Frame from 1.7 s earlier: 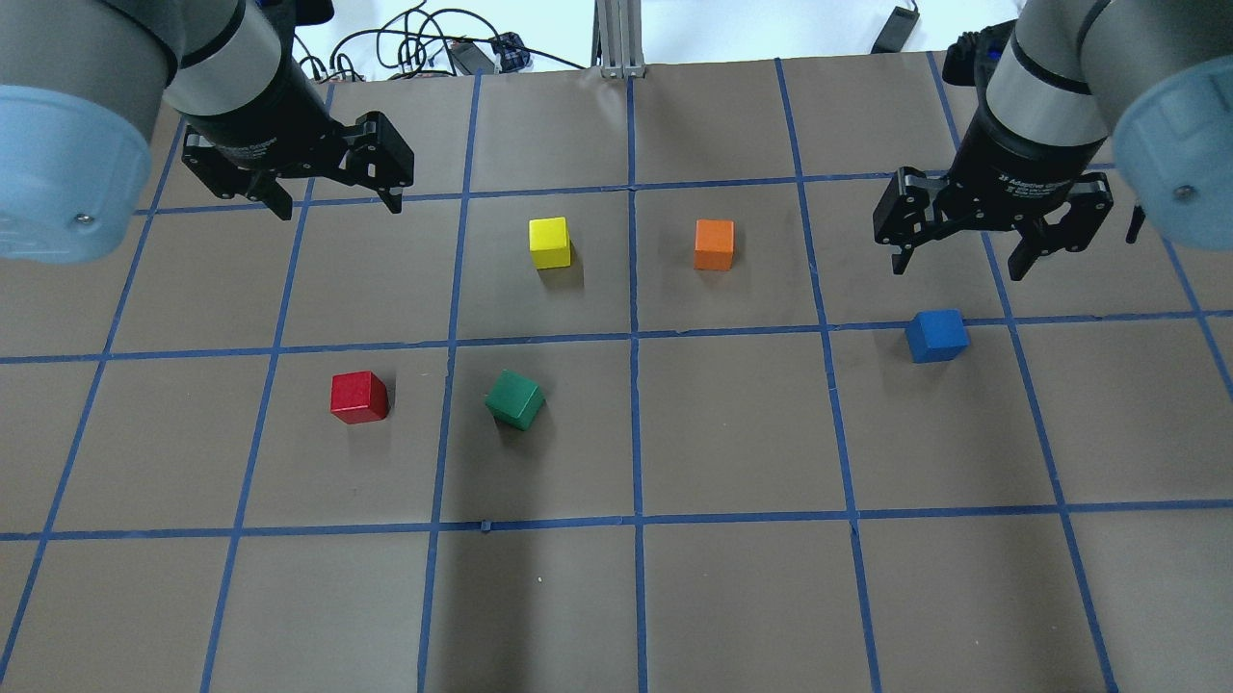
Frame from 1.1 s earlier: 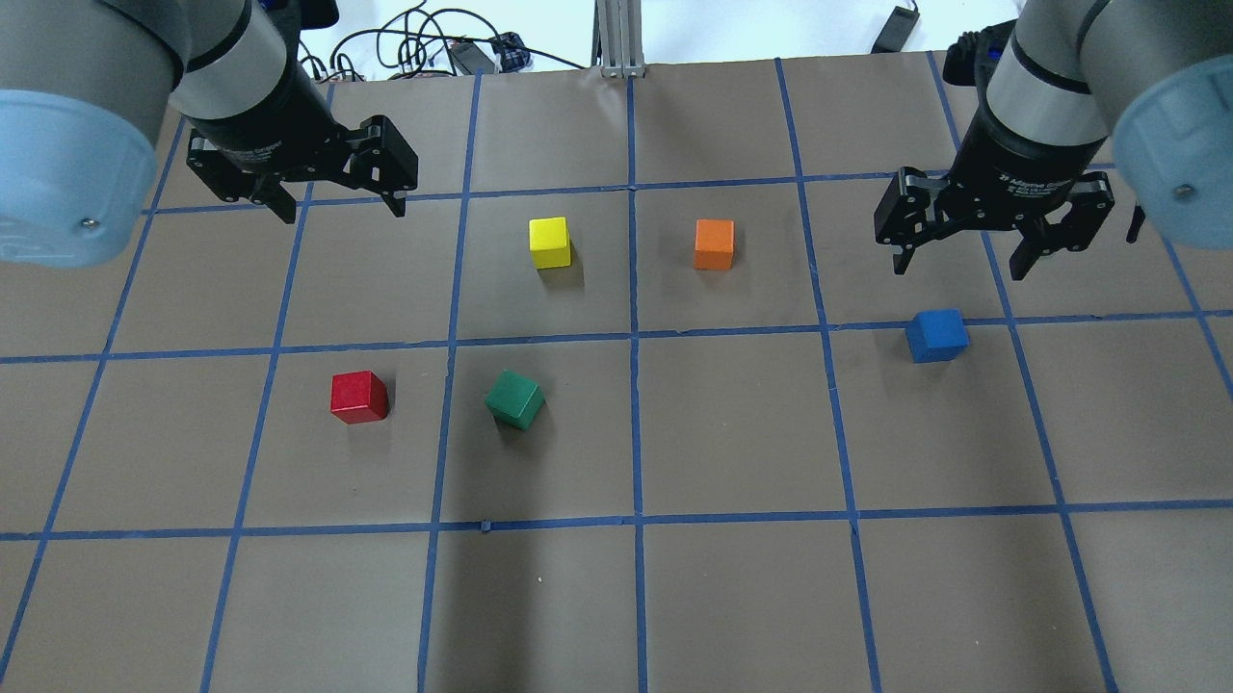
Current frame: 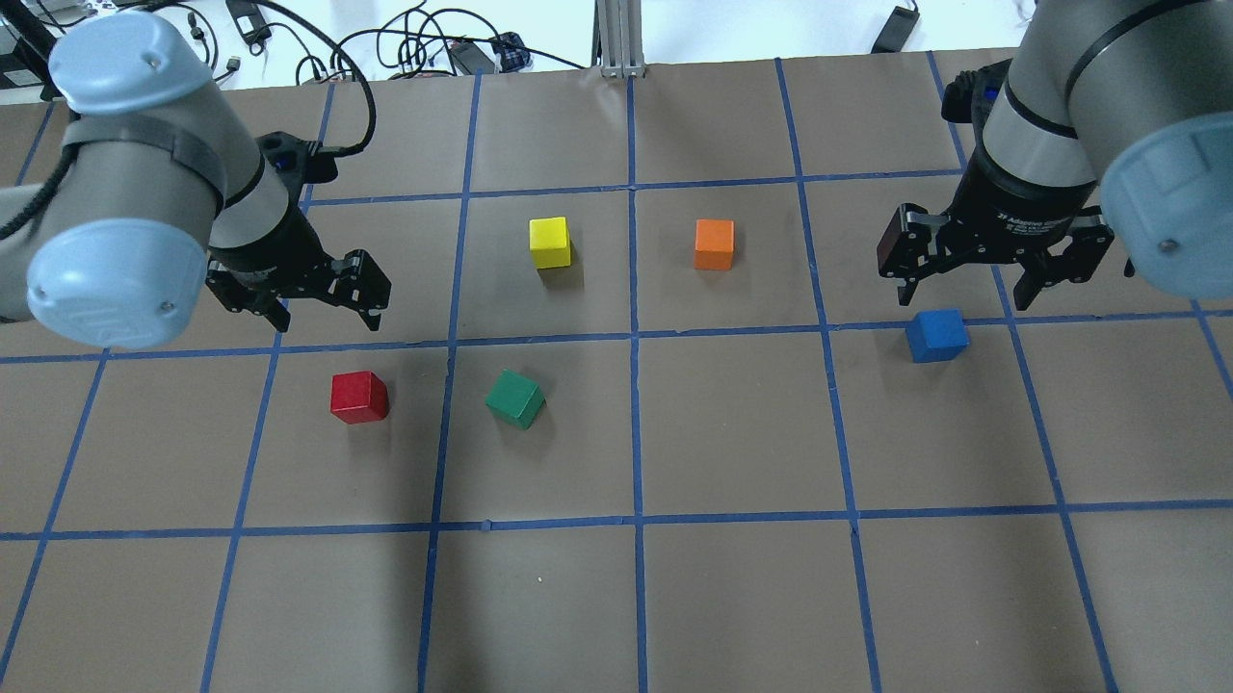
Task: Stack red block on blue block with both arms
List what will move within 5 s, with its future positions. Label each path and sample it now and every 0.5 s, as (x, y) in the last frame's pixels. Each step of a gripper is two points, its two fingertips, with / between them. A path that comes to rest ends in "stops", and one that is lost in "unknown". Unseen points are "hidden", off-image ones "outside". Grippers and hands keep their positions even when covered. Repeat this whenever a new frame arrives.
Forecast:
red block: (358, 397) (358, 397) (358, 397) (359, 387) (360, 373) (479, 307) (579, 266) (625, 287) (642, 312) stops
robot's left gripper: (290, 327)/(373, 325) (302, 377)/(376, 376) (309, 404)/(379, 402) (328, 408)/(381, 407) (345, 384)/(385, 382) (431, 307)/(473, 305) (574, 269)/(616, 263) (604, 296)/(644, 292) (617, 318)/(656, 317) (590, 261)/(661, 262) (473, 177)/(558, 179)
robot's right gripper: (906, 297)/(1012, 302) (907, 284)/(1013, 290) (913, 257)/(1021, 263) (914, 253)/(1022, 259) (913, 251)/(1020, 257) (911, 252)/(1018, 258) (910, 252)/(1018, 258) (909, 255)/(1016, 261) (909, 254)/(1016, 260) (908, 256)/(1015, 262) (894, 260)/(997, 267)

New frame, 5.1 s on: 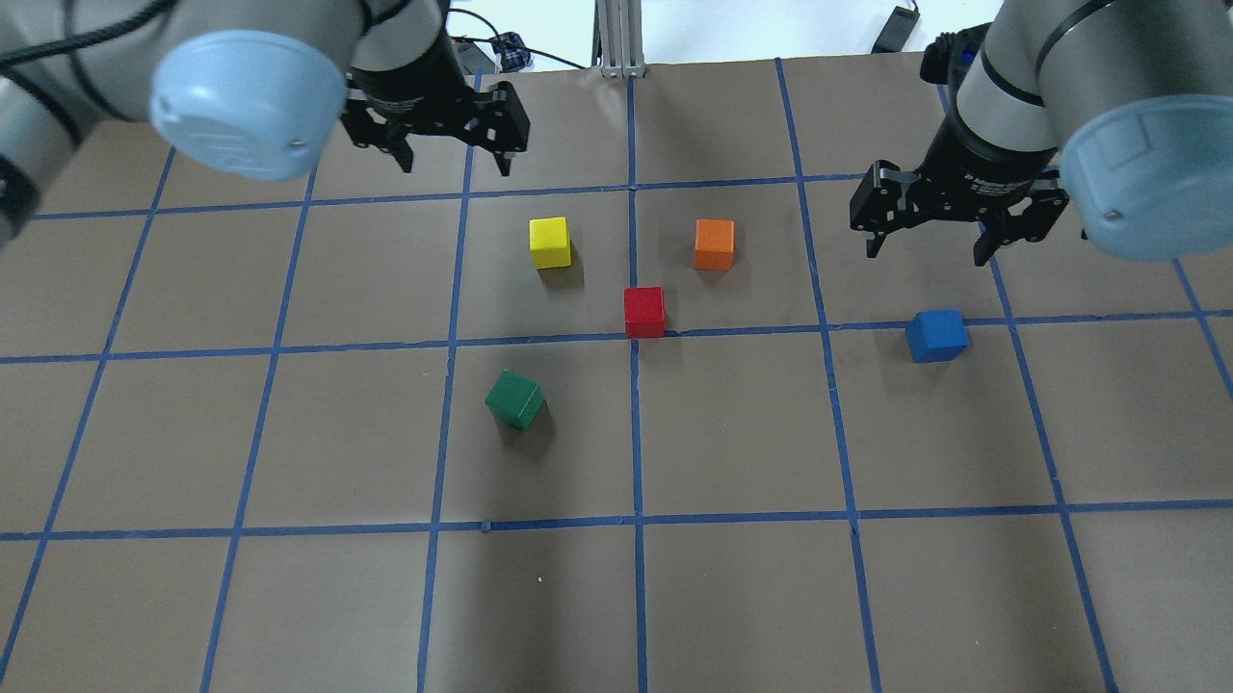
red block: (644, 312) (644, 312) (644, 312) (644, 312) (644, 312) (644, 312) (642, 306) (654, 282) (756, 245) (887, 240) (967, 262)
robot's left gripper: (416, 166)/(505, 168) (318, 172)/(416, 171) (319, 181)/(416, 179) (319, 181)/(416, 180) (314, 188)/(411, 186) stops
robot's right gripper: (874, 251)/(973, 259) (787, 237)/(873, 241) (691, 256)/(765, 259) (646, 284)/(716, 286) (622, 303)/(690, 308) (613, 318)/(680, 323) (619, 317)/(665, 320) (622, 289)/(661, 292) (726, 247)/(771, 253) (869, 240)/(918, 243) (941, 267)/(989, 265)

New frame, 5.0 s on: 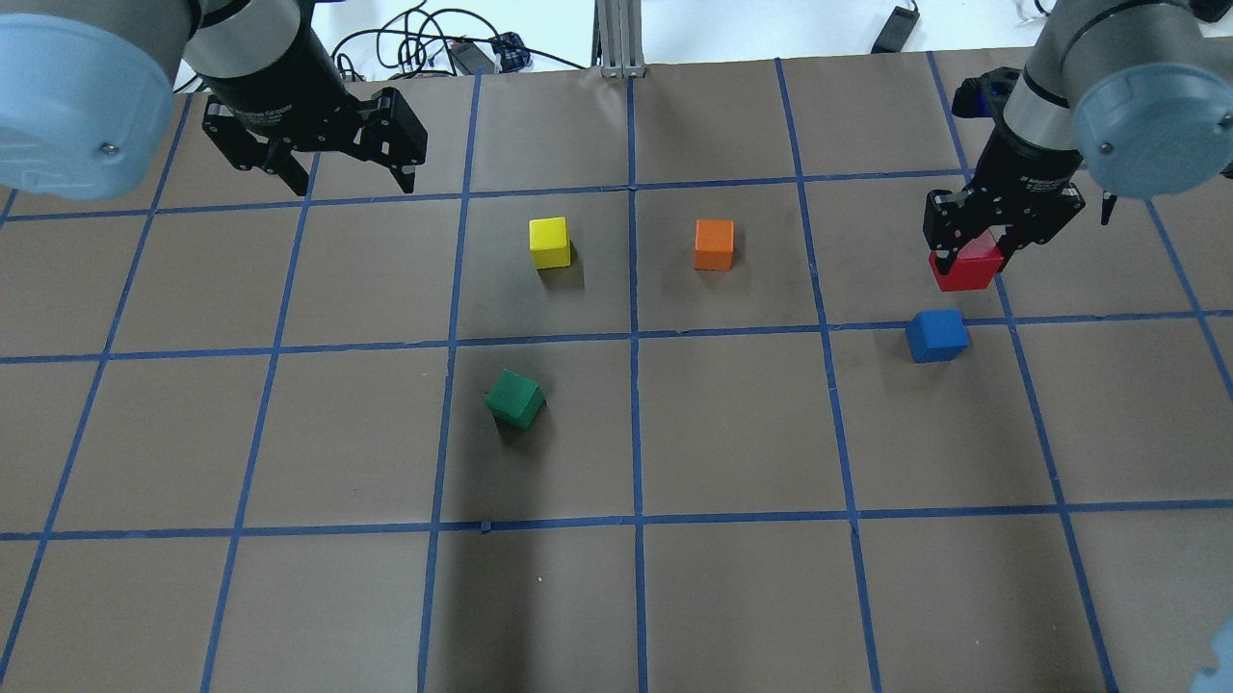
red block: (967, 262) (966, 271) (961, 285) (959, 295) (958, 304) (958, 308) stops
robot's left gripper: (308, 187)/(406, 184) (307, 183)/(405, 180) (308, 186)/(406, 183) (311, 191)/(409, 189) (311, 194)/(409, 191) (310, 194)/(409, 191) (310, 194)/(409, 191) (314, 199)/(411, 197) (314, 203)/(412, 200) (312, 215)/(410, 213) (309, 221)/(407, 218)
robot's right gripper: (941, 267)/(989, 265) (945, 281)/(989, 275) (940, 295)/(983, 288) (935, 307)/(978, 300) (937, 312)/(979, 305) (936, 316)/(978, 310) (937, 319)/(979, 313) (937, 326)/(979, 320) (932, 325)/(991, 317) (929, 319)/(1001, 309) (957, 273)/(1038, 266)

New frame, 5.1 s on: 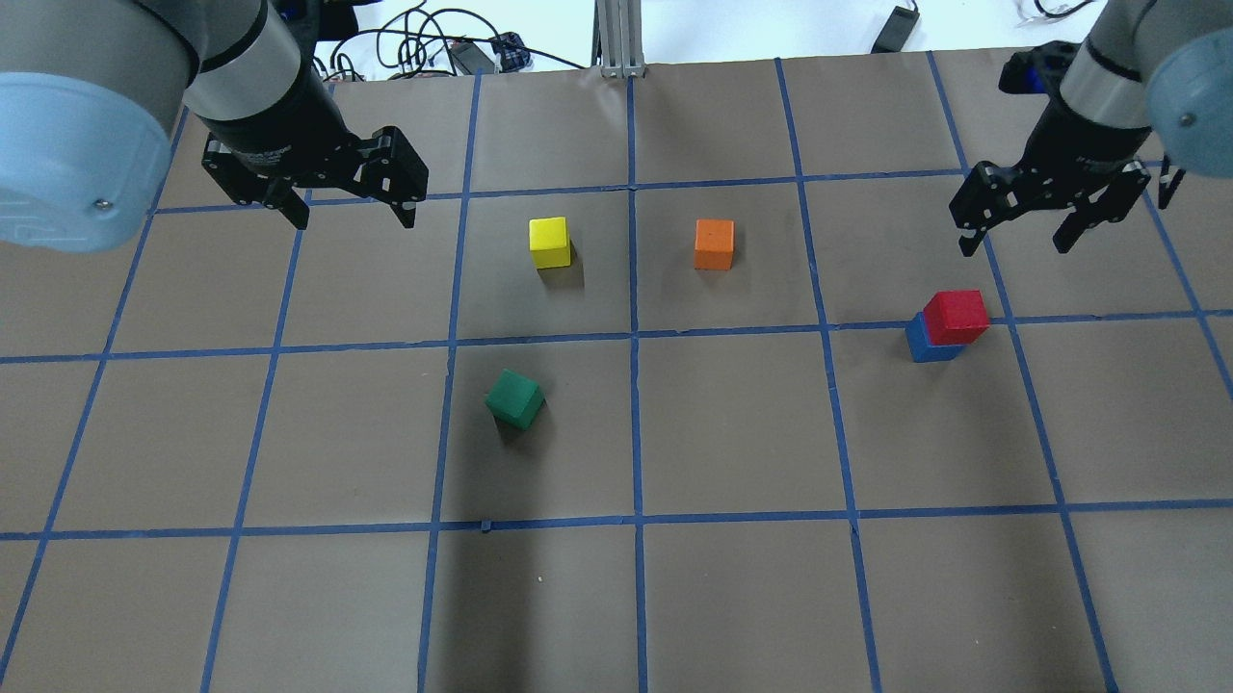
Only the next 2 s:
robot's right gripper: (966, 251)/(1054, 248) (937, 200)/(1043, 205) (879, 213)/(987, 216) (873, 224)/(980, 228) (873, 228)/(979, 232)

